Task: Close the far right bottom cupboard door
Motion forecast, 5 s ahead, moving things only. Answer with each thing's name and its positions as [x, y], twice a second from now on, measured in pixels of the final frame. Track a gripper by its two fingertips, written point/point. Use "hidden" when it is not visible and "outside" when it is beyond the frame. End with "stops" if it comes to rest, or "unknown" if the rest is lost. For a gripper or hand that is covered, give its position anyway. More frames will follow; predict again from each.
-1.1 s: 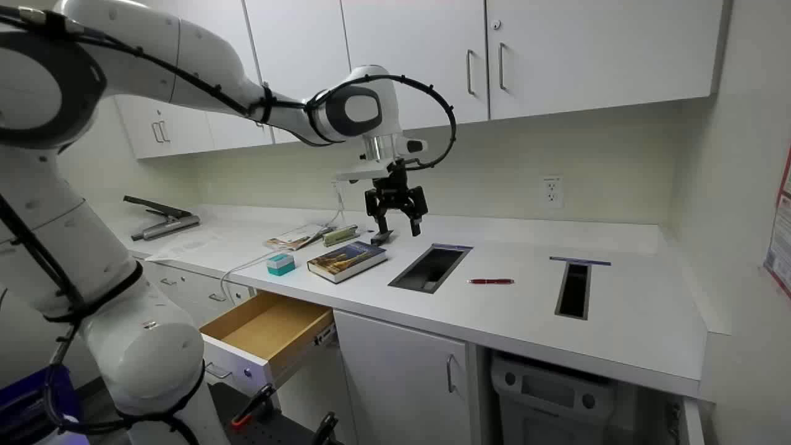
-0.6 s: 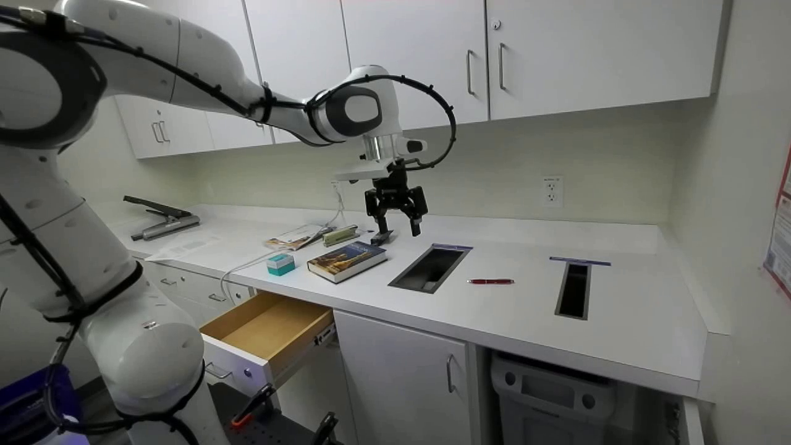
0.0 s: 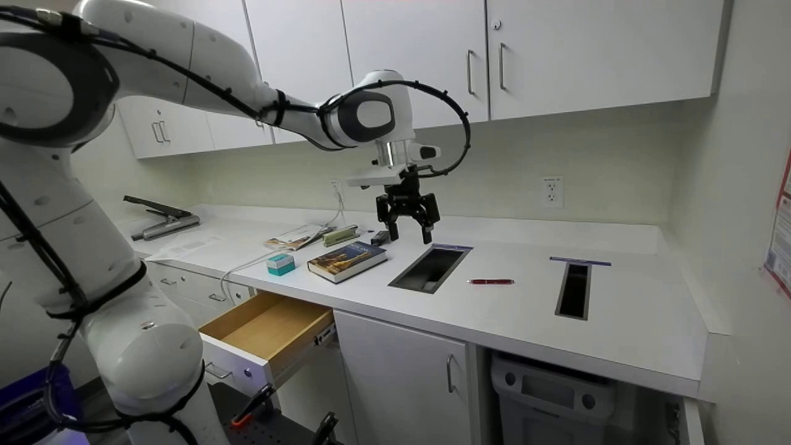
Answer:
gripper: [427, 242]/[396, 240] [495, 284]/[456, 281] [542, 330]/[497, 328] [565, 344]/[517, 343] [651, 428]/[585, 423] outside outside outside outside outside outside

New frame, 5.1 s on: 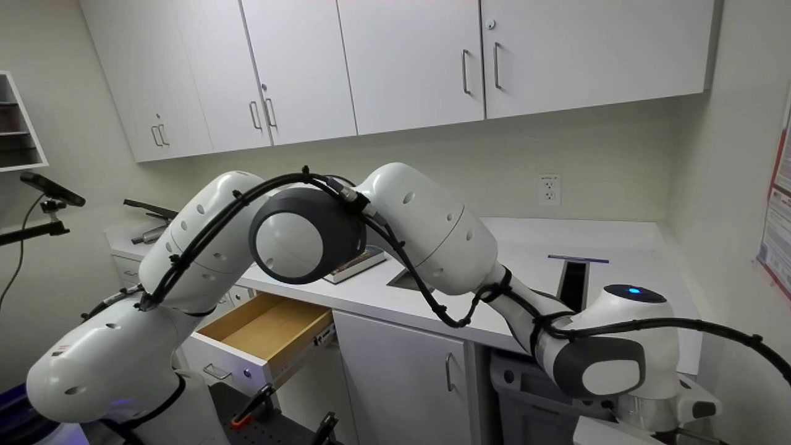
white cupboard door: hidden [678, 429] [668, 428] [662, 428] [662, 428] [661, 428] [650, 428] [612, 431] [571, 430] [571, 421] [571, 412]
gripper: outside outside [620, 442]/[565, 418] outside/[578, 441] outside outside outside outside outside [550, 418]/[549, 418] [543, 383]/[543, 383]

